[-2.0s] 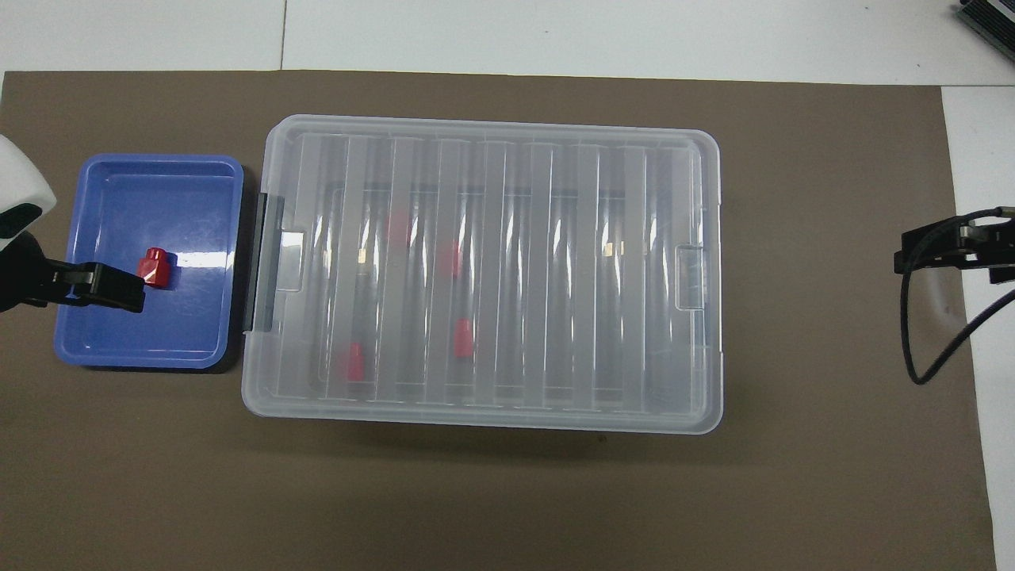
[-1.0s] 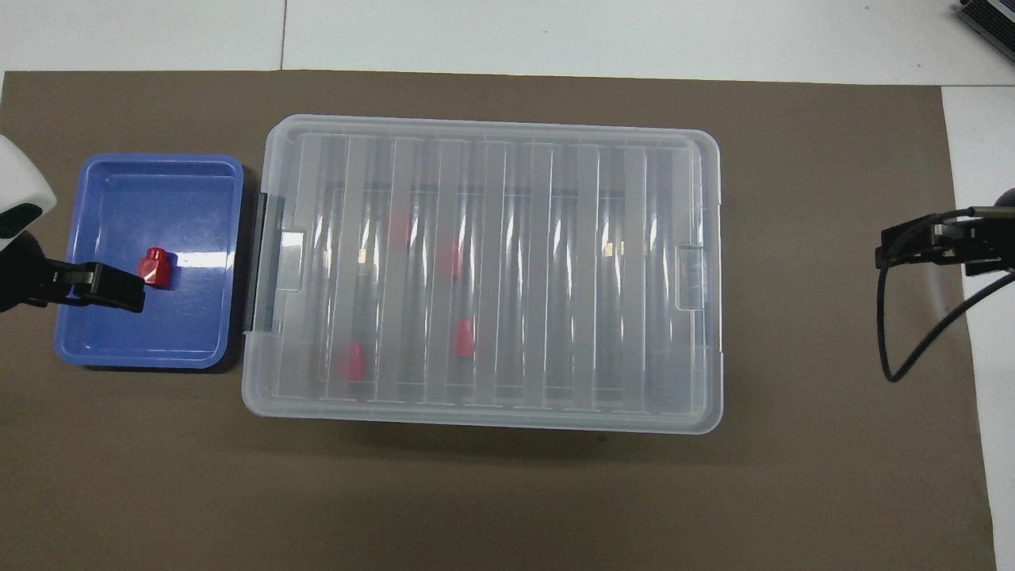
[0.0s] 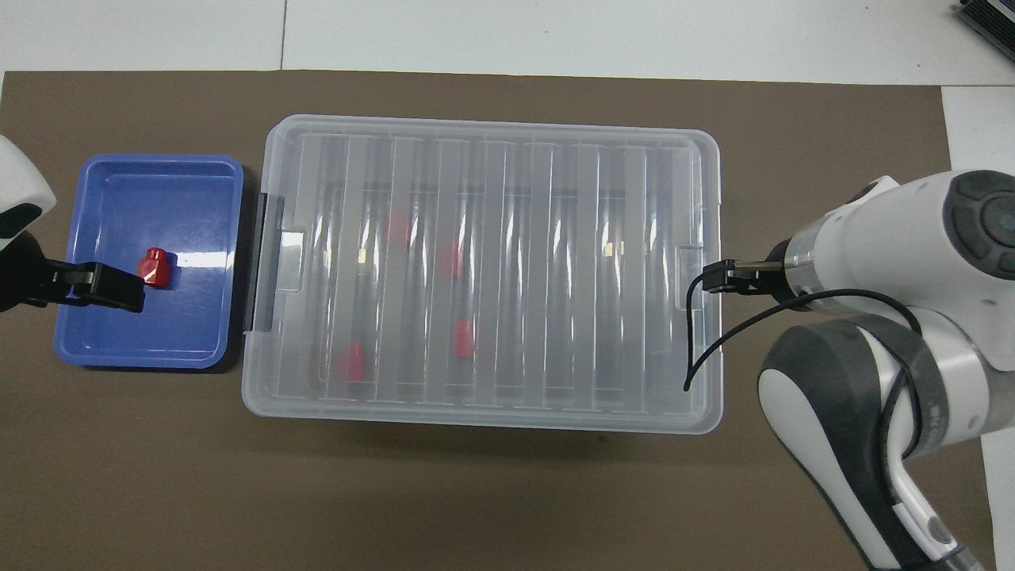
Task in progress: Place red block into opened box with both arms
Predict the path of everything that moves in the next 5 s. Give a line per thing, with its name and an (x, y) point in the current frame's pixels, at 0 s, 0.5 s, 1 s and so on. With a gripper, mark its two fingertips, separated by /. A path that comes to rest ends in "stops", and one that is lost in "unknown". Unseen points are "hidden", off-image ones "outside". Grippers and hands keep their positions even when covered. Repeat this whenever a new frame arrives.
red block: (154, 268) (154, 268) (154, 268) (154, 268) (154, 268) (154, 268) (154, 268) (155, 268) (157, 266) (162, 248) (269, 213)
clear ribbed plastic lid: (489, 273) (489, 273) (510, 273) (573, 274) (628, 278) (661, 279) (671, 279) stops
robot's left gripper: (134, 299)/(43, 295) (134, 299)/(43, 295) (135, 290)/(44, 286) (106, 267)/(20, 270) (125, 264)/(52, 266) (154, 269)/(92, 269) (176, 268)/(118, 267) (179, 268)/(125, 266) (165, 269)/(144, 269) (160, 232)/(139, 243) (279, 192)/(263, 213)
robot's right gripper: (780, 289)/(714, 285) (756, 310)/(695, 305) (788, 308)/(727, 305) (849, 301)/(788, 305) (901, 306)/(841, 313) (949, 308)/(888, 317) (962, 298)/(893, 308) (964, 275)/(881, 270) (988, 255)/(897, 246) (971, 270)/(880, 254) (960, 274)/(869, 259)

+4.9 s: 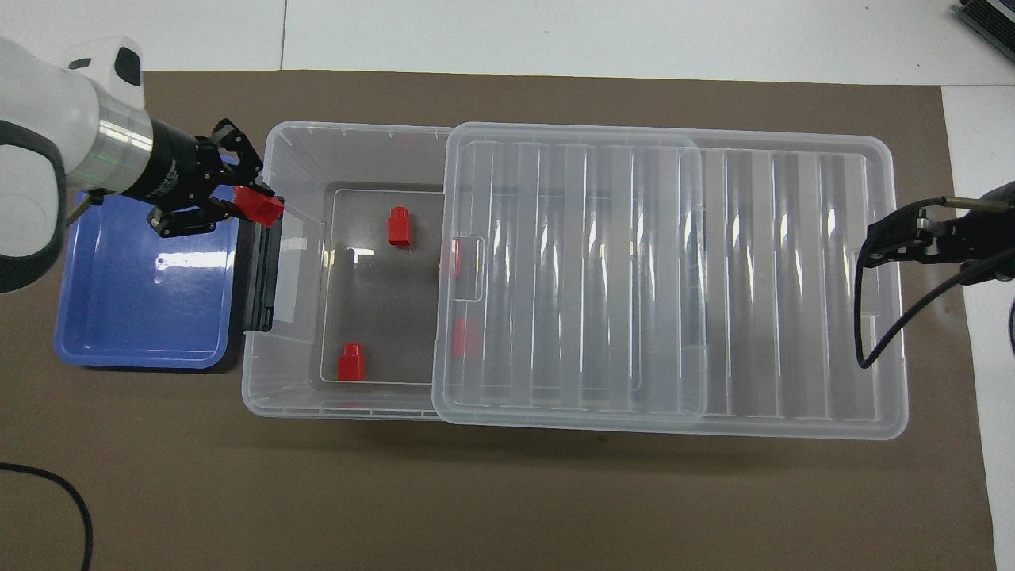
red block: (257, 206) (364, 266) (377, 299) stops
clear ribbed plastic lid: (671, 279) (671, 279) (671, 279) (671, 279) (671, 279) (671, 279) (634, 277) (574, 275) (522, 273) (498, 273) (488, 273)
robot's left gripper: (265, 189)/(249, 210) (375, 252)/(356, 267) (383, 289)/(363, 299) (390, 298)/(371, 306) (392, 275)/(337, 298) (288, 266)/(206, 286) (129, 301)/(39, 294) (133, 293)/(49, 283) (151, 287)/(71, 279) (152, 282)/(73, 271) (152, 277)/(73, 265)
robot's right gripper: (962, 273)/(871, 258) (957, 278)/(867, 264) (954, 271)/(866, 256) (927, 272)/(899, 267) (942, 276)/(941, 276) (920, 279)/(919, 279) (879, 274)/(878, 274) (806, 274)/(805, 274) (754, 281)/(753, 281) (734, 284)/(734, 284) (725, 286)/(725, 286)

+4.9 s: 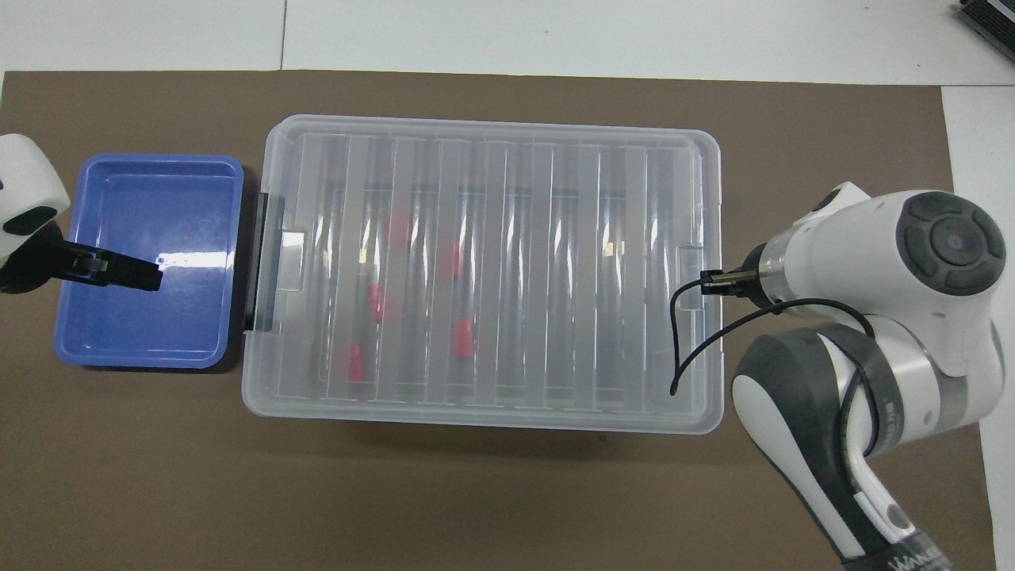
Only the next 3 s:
robot's left gripper: (152, 277)/(73, 265) (170, 278)/(91, 263) (185, 278)/(108, 261) (178, 277)/(100, 260) (180, 275)/(102, 258) (178, 272)/(99, 256) (188, 273)/(111, 255)
robot's right gripper: (725, 286)/(725, 286) (724, 287)/(724, 287) (717, 288)/(716, 288) (722, 284)/(717, 284) (831, 280)/(768, 273) (953, 273)/(872, 255) (956, 266)/(869, 253)

